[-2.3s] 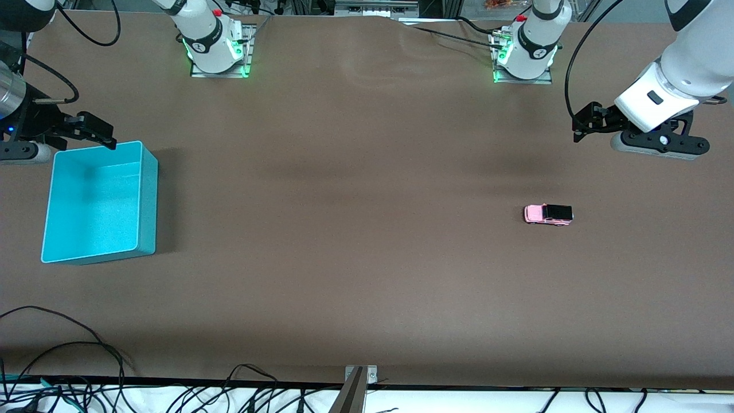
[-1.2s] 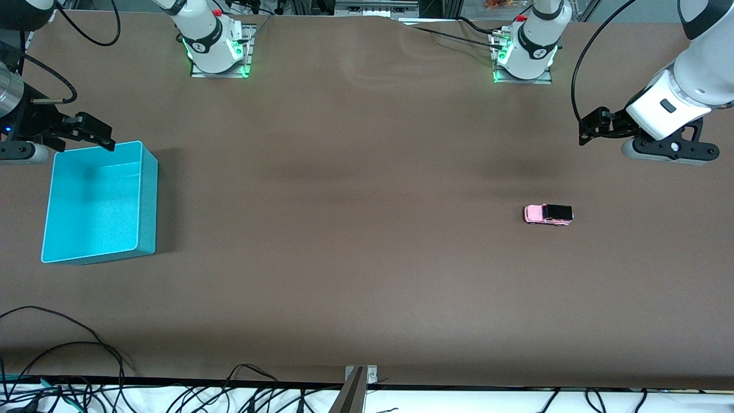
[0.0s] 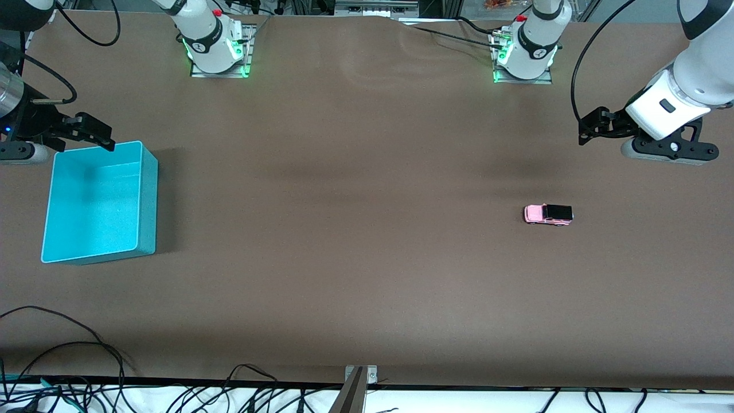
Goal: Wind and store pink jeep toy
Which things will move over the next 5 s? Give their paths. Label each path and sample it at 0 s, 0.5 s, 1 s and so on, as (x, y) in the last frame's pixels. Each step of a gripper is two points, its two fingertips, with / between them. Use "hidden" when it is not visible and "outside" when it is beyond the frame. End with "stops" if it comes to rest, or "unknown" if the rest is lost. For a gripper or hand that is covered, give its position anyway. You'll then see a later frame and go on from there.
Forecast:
robot's left gripper: (582, 140)/(626, 146) (582, 140)/(626, 146) (582, 140)/(626, 146) (578, 137)/(621, 143) (575, 136)/(618, 142) (575, 134)/(615, 149) (577, 143)/(609, 171) (581, 161)/(600, 196) (573, 184)/(581, 218) (560, 196)/(564, 226) (551, 196)/(553, 225)

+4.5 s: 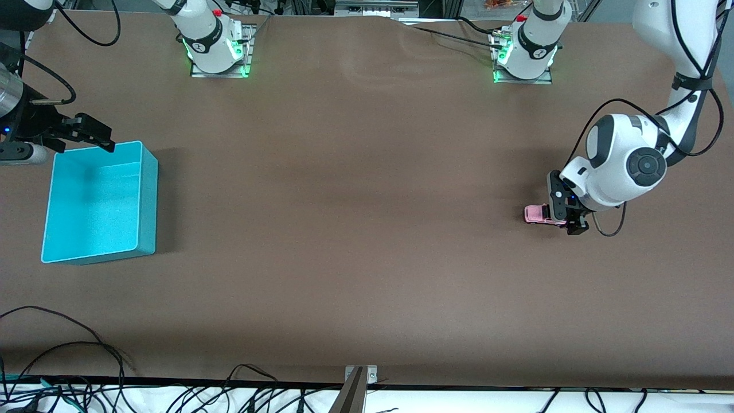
pink toy jeep: (548, 215) (548, 215) (548, 212) (550, 212) (568, 212) (599, 211) (615, 211) (626, 210) (638, 210) (614, 210) (554, 210)
robot's left gripper: (560, 196)/(564, 226) (551, 196)/(553, 225) (549, 202)/(550, 222) (551, 205)/(552, 220) (568, 204)/(570, 220) (602, 204)/(604, 220) (628, 204)/(631, 219) (639, 203)/(641, 219) (639, 199)/(642, 218) (658, 191)/(661, 221) (666, 182)/(673, 215)

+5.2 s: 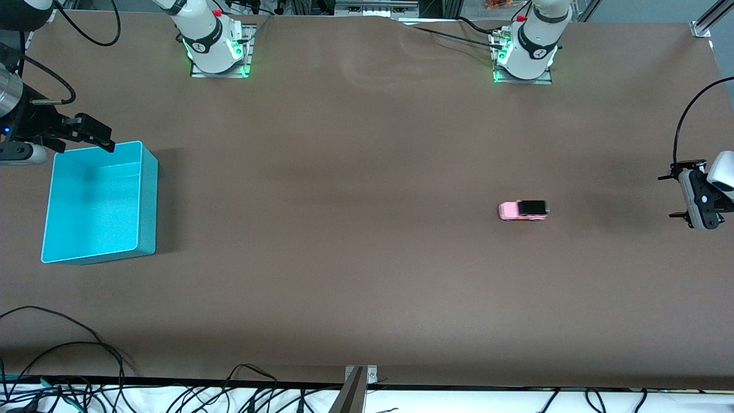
pink toy jeep: (523, 210) (412, 211) (292, 209) (180, 205) stops
robot's left gripper: (662, 180)/(672, 213) (631, 171)/(648, 204) (611, 161)/(632, 194) (613, 160)/(635, 192) (629, 156)/(656, 188) (626, 154)/(659, 183) (600, 158)/(640, 175) (591, 142)/(634, 155) (596, 137)/(639, 149) (597, 138)/(641, 148) (602, 140)/(647, 149)
robot's right gripper: (61, 148)/(107, 147) (62, 148)/(107, 147) (62, 148)/(107, 147) (62, 148)/(107, 147) (61, 148)/(107, 147) (61, 149)/(106, 149) (60, 150)/(105, 152) (68, 155)/(111, 157) (103, 178)/(141, 179) (133, 185)/(167, 187) (149, 183)/(179, 189)

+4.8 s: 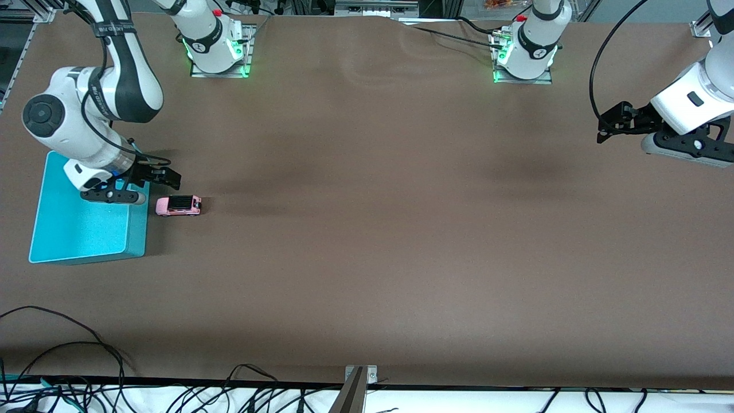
pink toy jeep: (179, 205) (179, 205) (179, 205) (179, 205) (178, 206) (176, 209) (168, 205) (146, 192) (96, 183) (78, 182) (86, 189)
robot's right gripper: (142, 185)/(175, 186) (155, 182)/(178, 199) (166, 183)/(177, 209) (171, 189)/(176, 216) (174, 189)/(179, 216) (175, 197)/(178, 215) (162, 205)/(164, 220) (139, 184)/(152, 194) (69, 174)/(88, 180) (61, 178)/(80, 182) (74, 186)/(92, 190)

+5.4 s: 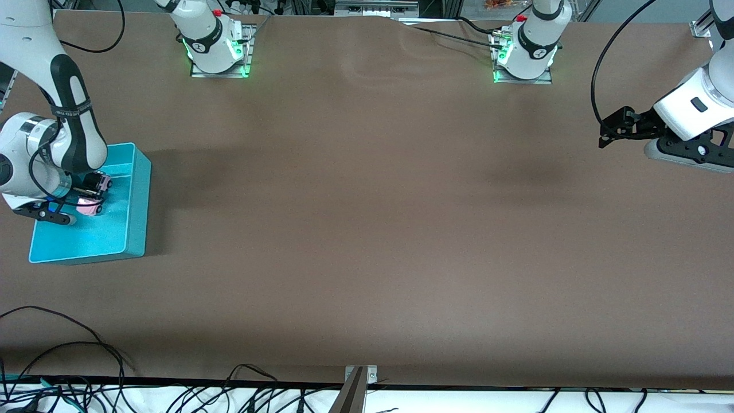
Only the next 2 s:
robot's right gripper: (82, 191)/(99, 195) (74, 191)/(103, 199) (59, 177)/(93, 186) (22, 139)/(60, 150) (22, 127)/(60, 135)

